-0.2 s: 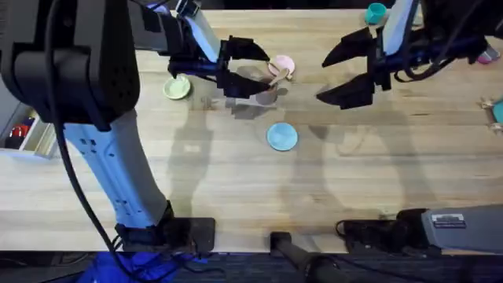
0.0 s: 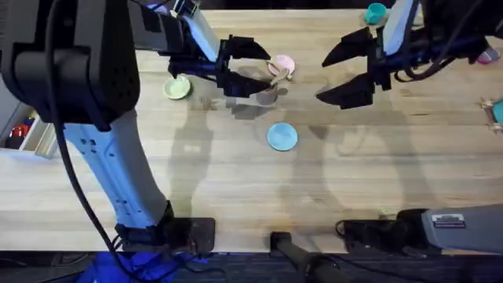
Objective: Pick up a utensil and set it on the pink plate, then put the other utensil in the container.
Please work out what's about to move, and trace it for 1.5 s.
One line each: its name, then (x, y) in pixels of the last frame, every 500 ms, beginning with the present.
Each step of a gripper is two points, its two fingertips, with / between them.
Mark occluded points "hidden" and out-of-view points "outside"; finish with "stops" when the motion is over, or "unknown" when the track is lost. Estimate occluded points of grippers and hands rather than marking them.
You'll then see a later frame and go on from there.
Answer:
robot's left gripper: (270, 57)/(269, 81) (261, 45)/(266, 60) (214, 6)/(243, 17) (177, 52)/(214, 56)
robot's right gripper: (318, 93)/(323, 64) (318, 92)/(323, 63) (331, 82)/(345, 55) (353, 79)/(378, 50)

